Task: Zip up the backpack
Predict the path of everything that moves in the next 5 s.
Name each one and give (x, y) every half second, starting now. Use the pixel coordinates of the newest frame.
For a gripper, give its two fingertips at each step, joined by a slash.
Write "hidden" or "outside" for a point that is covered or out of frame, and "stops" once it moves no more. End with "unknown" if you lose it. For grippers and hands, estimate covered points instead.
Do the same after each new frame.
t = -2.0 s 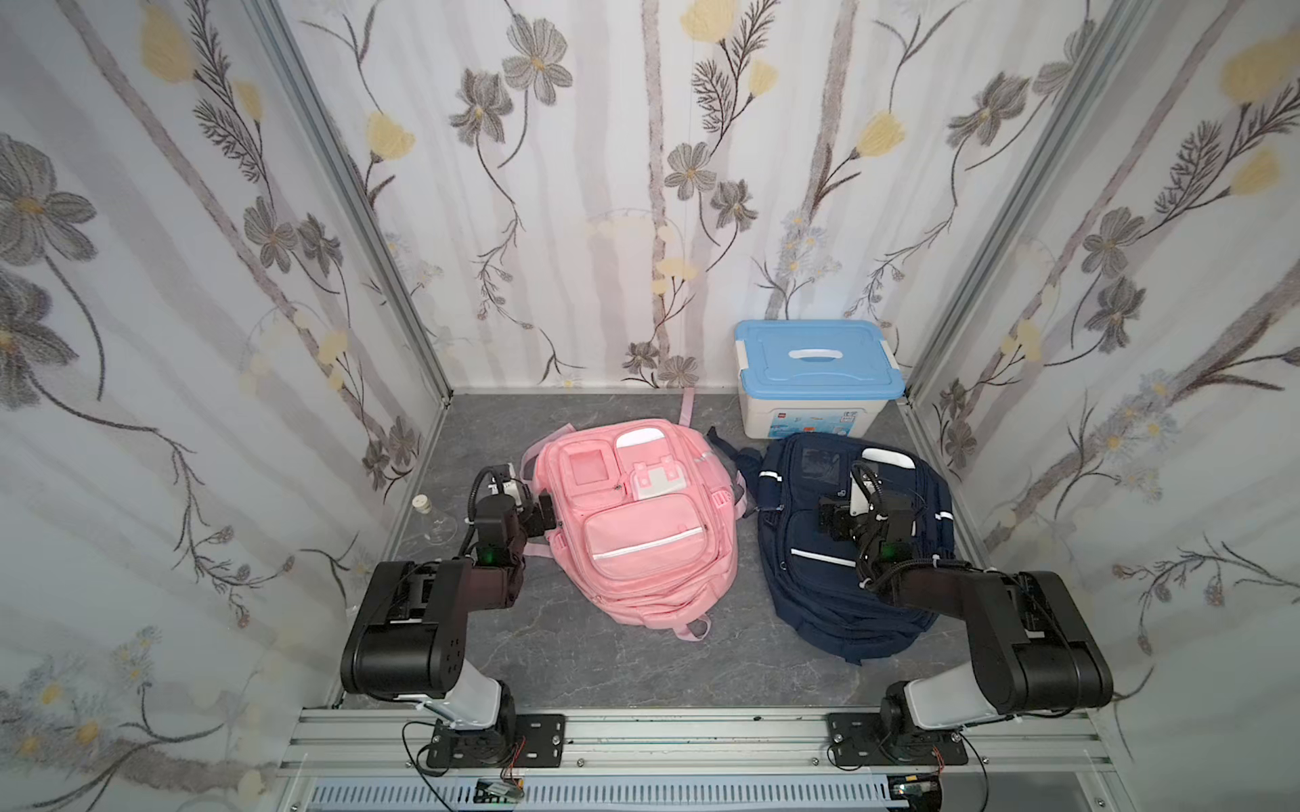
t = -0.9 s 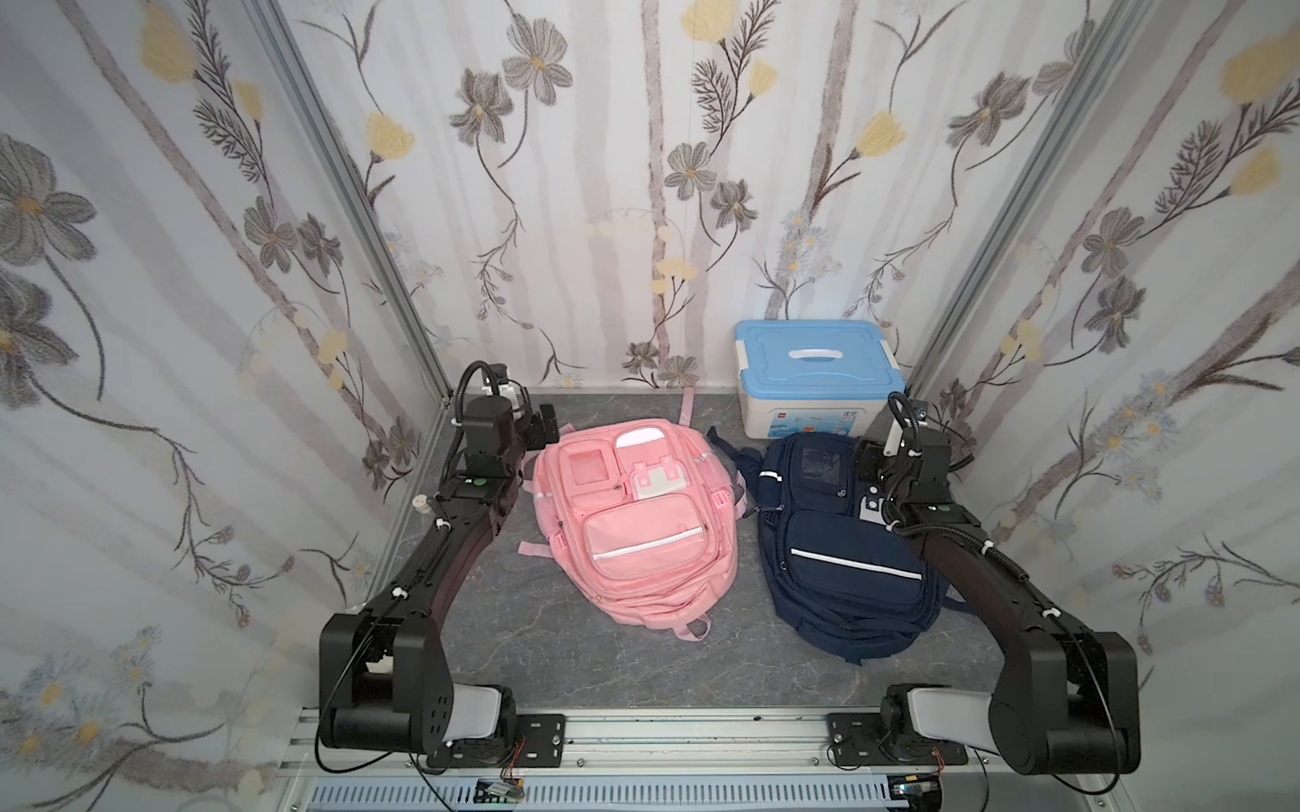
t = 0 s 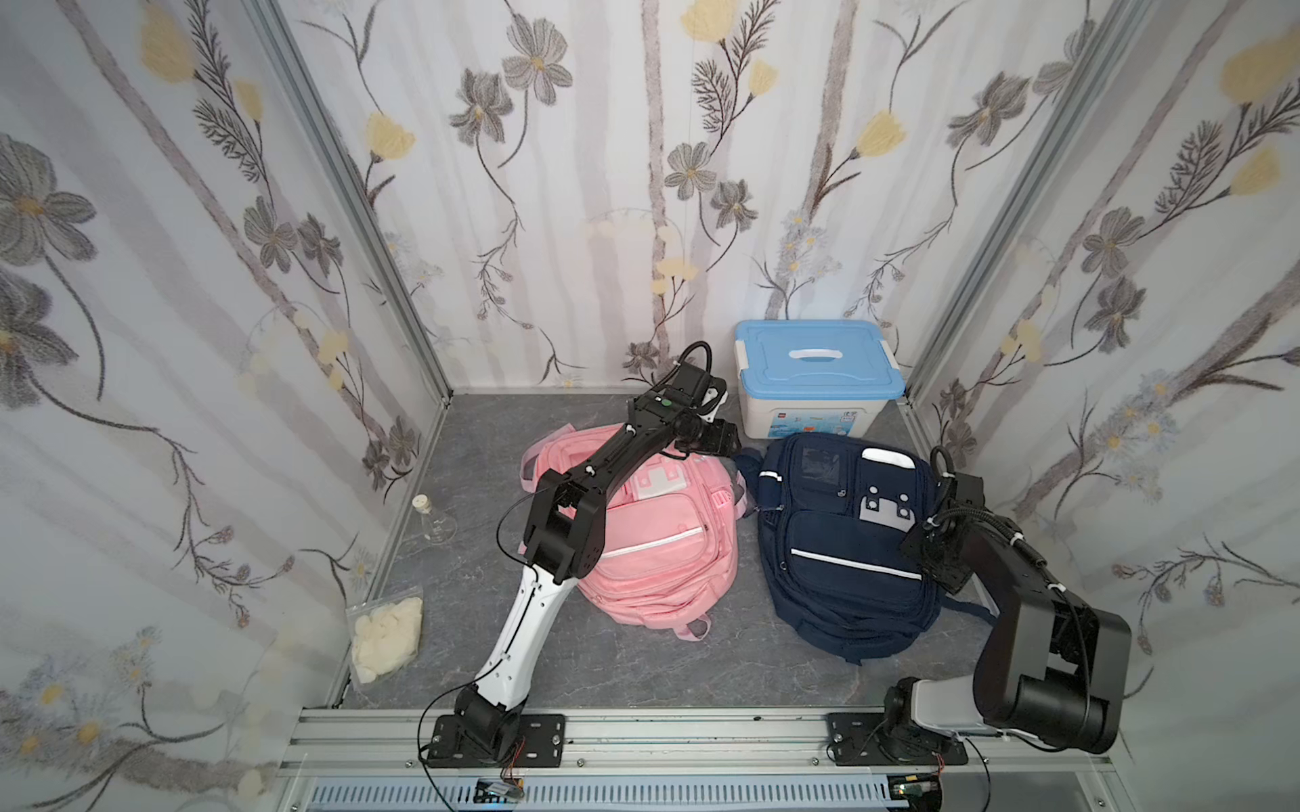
navy blue backpack: (853, 542) (853, 542) (851, 541) (839, 540) (827, 550) (823, 555) stops
robot's left gripper: (712, 445)/(740, 448) (735, 474)/(763, 474) (743, 488)/(769, 488) (764, 483)/(767, 483) (744, 490)/(745, 490) (737, 493)/(738, 493) stops
robot's right gripper: (907, 554)/(940, 579) (937, 572)/(968, 601) (940, 572)/(971, 601) (910, 560)/(947, 587) (895, 510)/(932, 530) (806, 498)/(839, 517) (727, 498)/(750, 518) (723, 506)/(737, 526) (731, 514)/(744, 532) (733, 522)/(740, 534) (737, 527)/(738, 529)

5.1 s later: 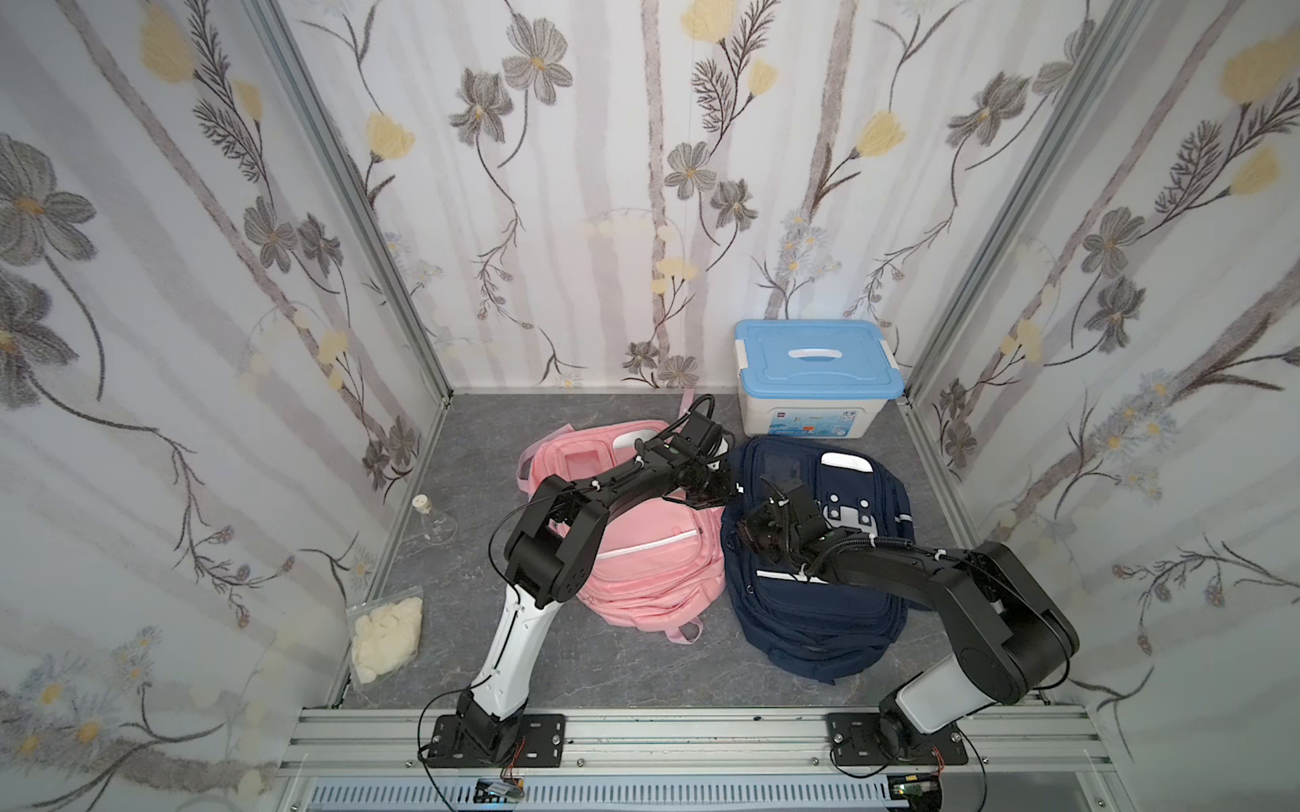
navy blue backpack: (817, 552) (821, 558) (815, 546) (813, 543) (814, 548) (812, 547) (812, 545) (812, 544) (808, 538) (794, 529) (777, 529)
pink backpack: (628, 526) (629, 526) (627, 526) (627, 526) (627, 526) (626, 525) (626, 524) (626, 524) (623, 523) (611, 519) (592, 513)
robot's left gripper: (739, 500)/(739, 500) (737, 502)/(738, 502) (730, 495)/(730, 494) (710, 471)/(730, 457) (714, 494)/(726, 481) (744, 515)/(753, 504) (745, 534)/(754, 524) (752, 531)/(756, 527) (738, 517)/(740, 516) (733, 494)/(734, 492) (705, 470)/(711, 457)
robot's right gripper: (737, 527)/(738, 529) (744, 535)/(746, 536) (740, 566)/(742, 567) (751, 581)/(753, 582) (748, 569)/(750, 569) (747, 565)/(749, 566) (746, 555)/(748, 555) (745, 553)/(747, 553) (739, 550)/(741, 551) (770, 585)/(773, 585) (789, 592)/(791, 592)

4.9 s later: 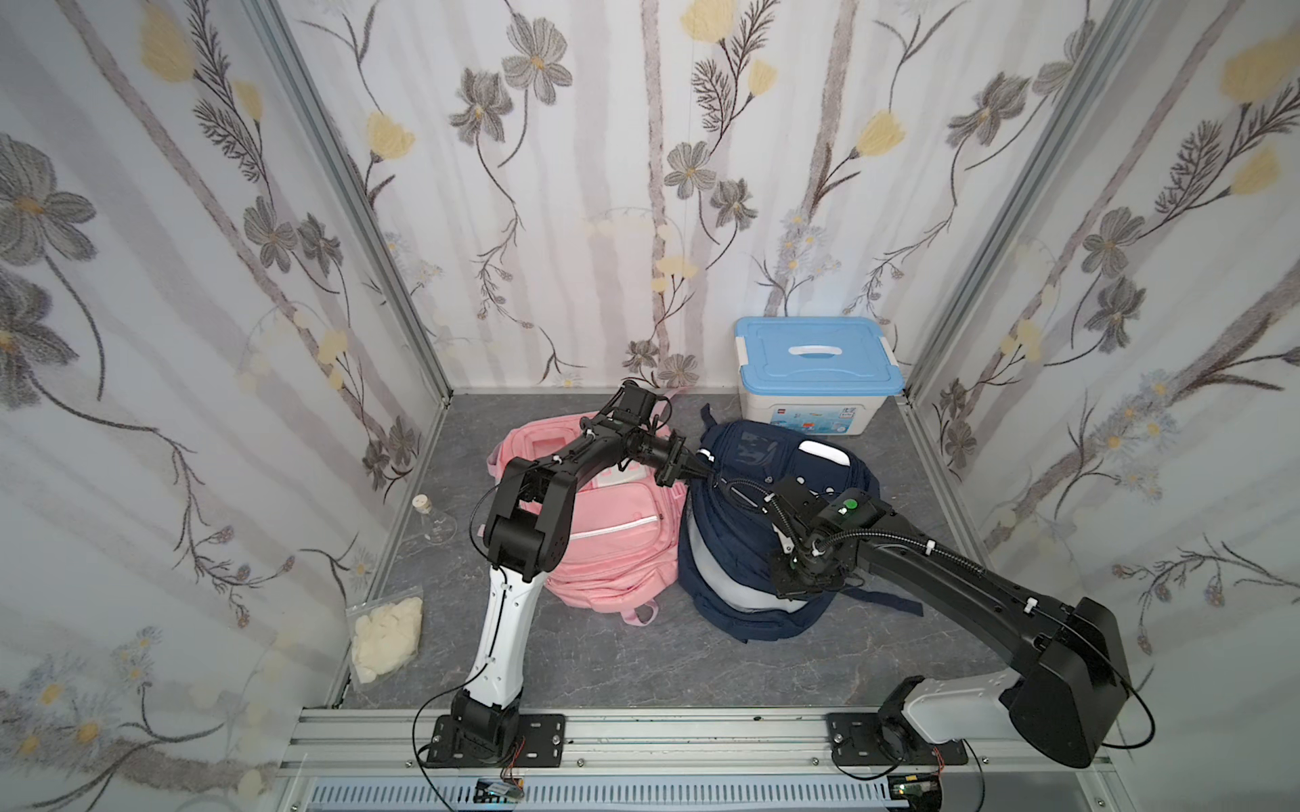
robot's left gripper: (712, 471)/(713, 469) (692, 470)/(706, 448) (710, 541)/(722, 518) (750, 562)/(759, 537) (764, 561)/(768, 549) (758, 557)/(759, 555) (750, 529)/(750, 528) (743, 536)/(743, 534) (741, 534)/(741, 533) (757, 530)/(757, 529) (796, 516)/(797, 514)
robot's right gripper: (786, 592)/(789, 591) (787, 583)/(789, 582) (784, 577)/(786, 576) (778, 572)/(781, 572) (777, 567)/(779, 566) (775, 582)/(777, 581) (815, 583)/(817, 582) (836, 558)/(839, 559) (845, 541)/(847, 541) (852, 540)/(856, 540) (847, 507)/(885, 509)

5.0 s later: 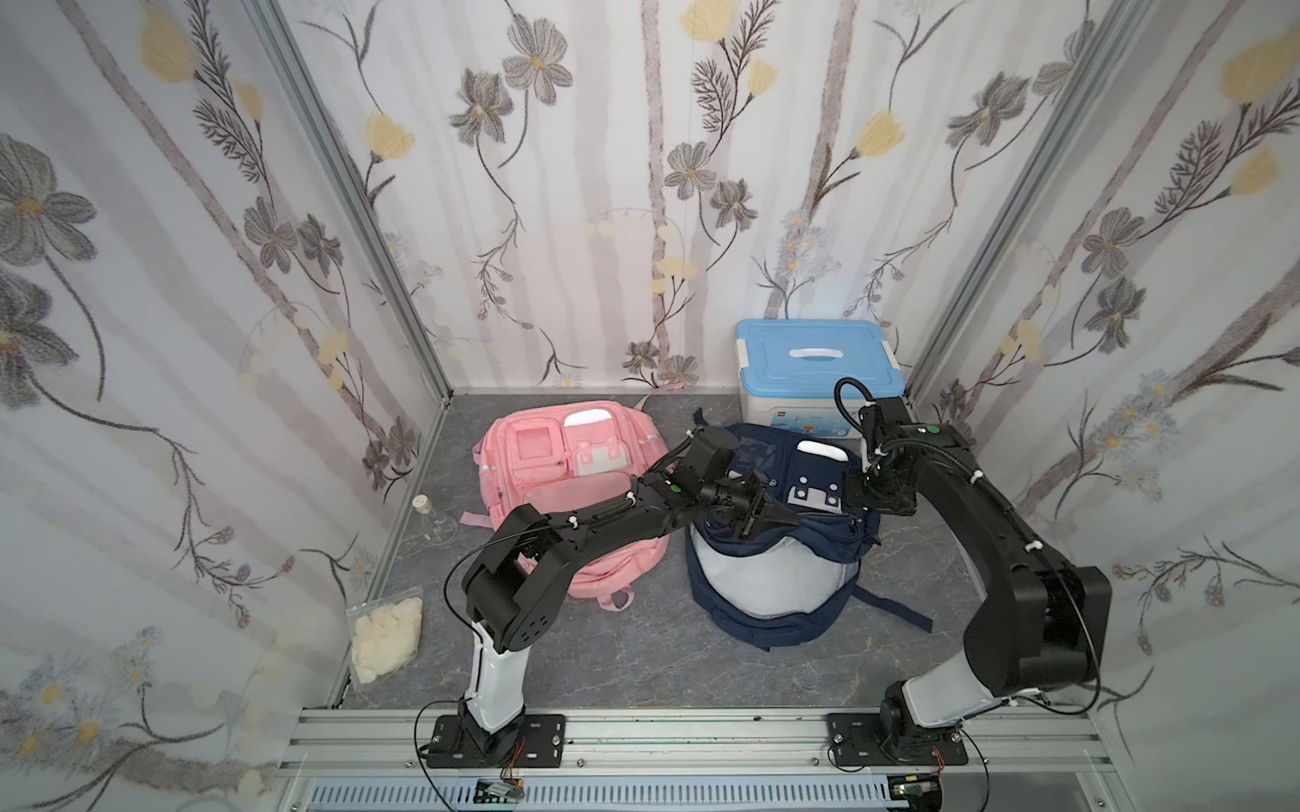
navy blue backpack: (782, 532) (804, 537) (808, 538) (807, 538) (806, 538) (813, 542) (826, 537) (841, 518) (840, 521) (844, 520) (856, 525)
robot's left gripper: (796, 516)/(797, 514) (824, 515)/(838, 484) (717, 477)/(732, 458) (704, 504)/(719, 494) (704, 506)/(719, 499) (723, 507)/(724, 507) (749, 494)/(749, 494) (768, 473)/(769, 472) (768, 475)/(768, 474) (765, 483)/(765, 483) (793, 480)/(793, 479)
robot's right gripper: (847, 507)/(885, 509) (839, 521)/(882, 529) (820, 530)/(859, 538) (805, 538)/(843, 547) (804, 540)/(843, 549) (796, 544)/(834, 553) (729, 586)/(766, 582) (720, 575)/(753, 570) (725, 576)/(757, 574) (801, 575)/(835, 581) (802, 571)/(838, 573)

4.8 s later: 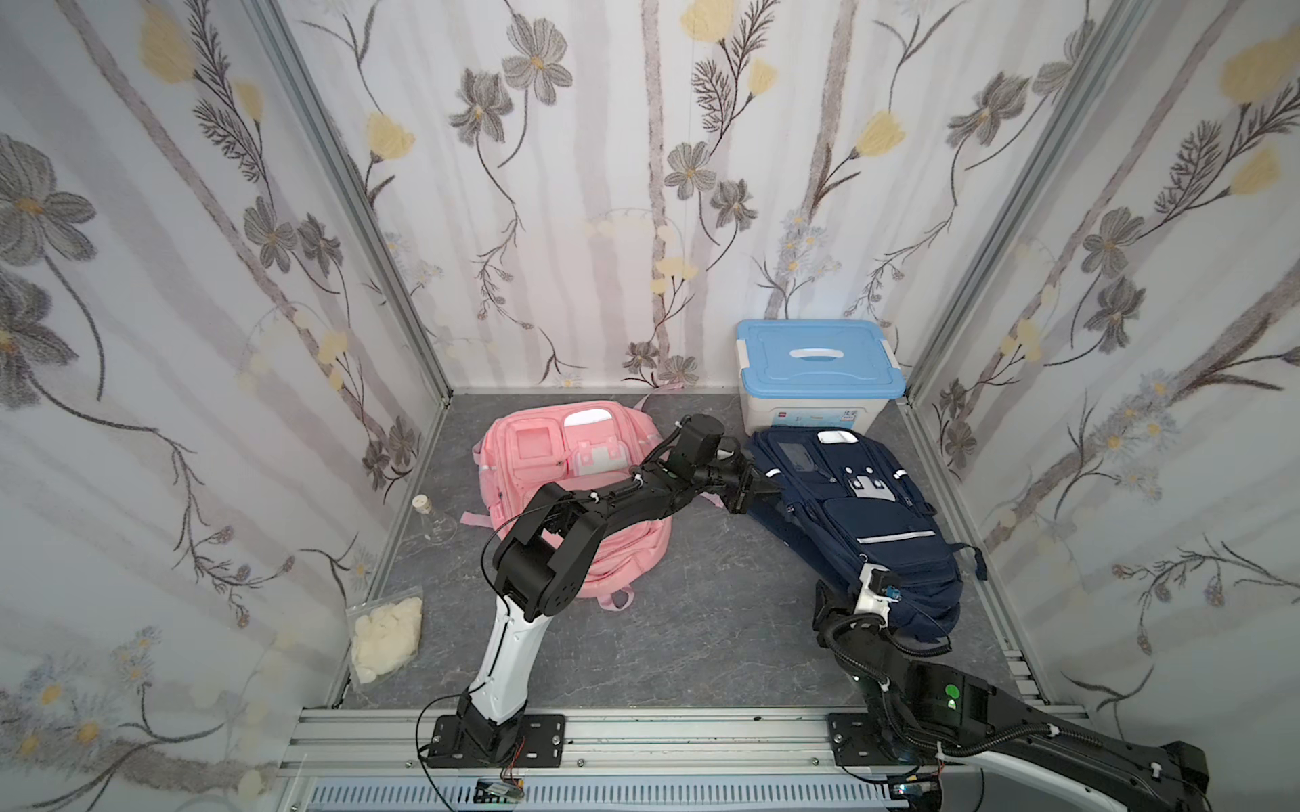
navy blue backpack: (855, 526) (857, 524) (860, 521) (861, 520) (860, 520) (857, 520) (845, 523) (827, 528) (810, 528) stops
robot's left gripper: (784, 485)/(784, 485) (791, 479)/(791, 478) (790, 477)/(791, 477) (790, 475)/(790, 475) (792, 475)/(792, 475) (790, 472)/(790, 472) (766, 474)/(766, 473) (739, 474)/(739, 474) (721, 468)/(721, 468) stops
robot's right gripper: (817, 583)/(847, 587) (795, 564)/(831, 568) (790, 541)/(826, 546) (778, 527)/(814, 528) (780, 510)/(810, 511) (788, 510)/(794, 509) (771, 532)/(777, 531) (763, 563)/(769, 562) (778, 594)/(778, 594) (735, 582)/(761, 580) (706, 540)/(738, 543)

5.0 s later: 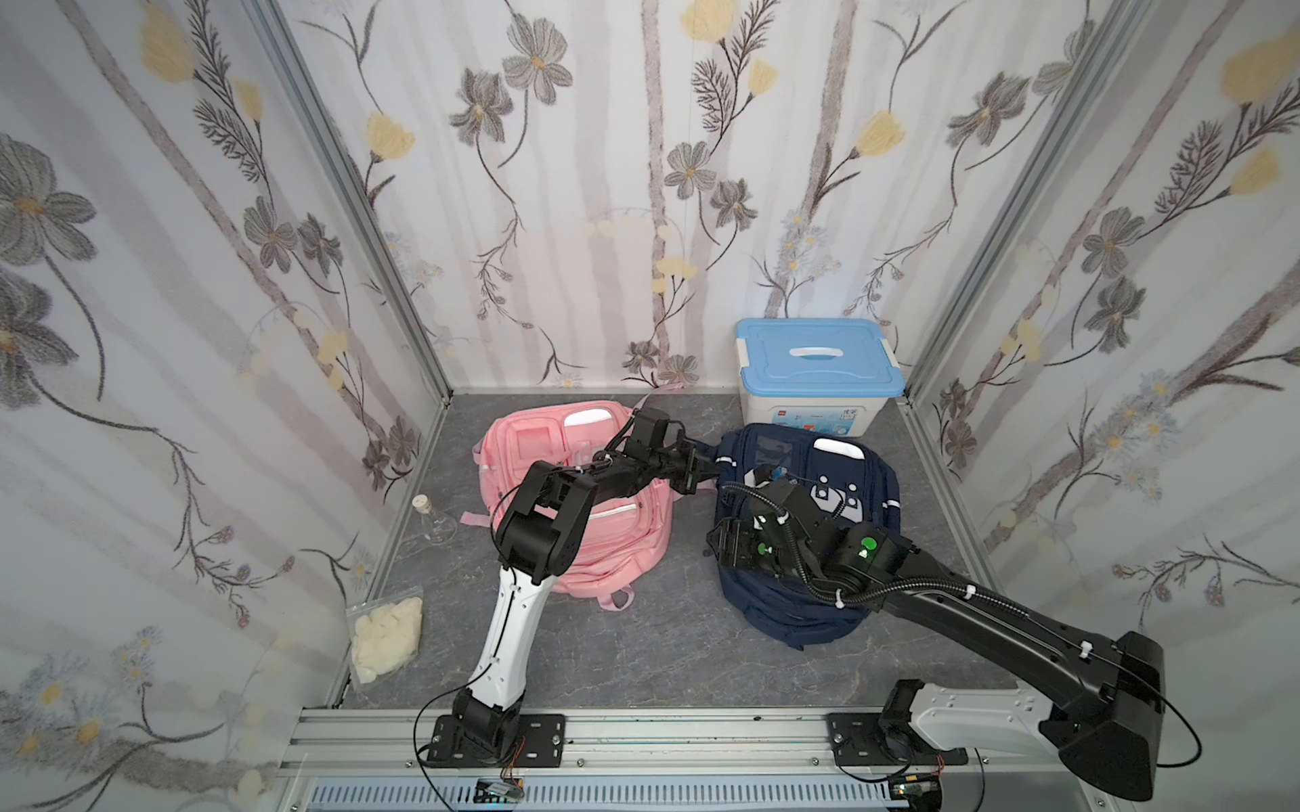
navy blue backpack: (806, 532) (810, 530) (815, 528) (818, 527) (820, 526) (821, 526) (819, 526) (815, 524) (821, 522) (827, 520) (832, 523)
robot's left gripper: (723, 468)/(723, 467) (726, 469)/(726, 468) (731, 464)/(731, 464) (734, 465)/(734, 465) (734, 465)/(734, 464) (734, 465)/(734, 465) (735, 465)/(735, 465) (732, 463)/(732, 463) (737, 458)/(737, 458) (741, 454)/(741, 453) (748, 461)/(748, 460)
robot's right gripper: (706, 540)/(738, 543) (702, 555)/(723, 567) (705, 554)/(717, 570) (722, 545)/(731, 559) (727, 544)/(733, 554) (727, 537)/(738, 560) (732, 547)/(742, 572) (717, 543)/(728, 564) (722, 543)/(736, 561) (733, 546)/(753, 561) (757, 560)/(758, 561)

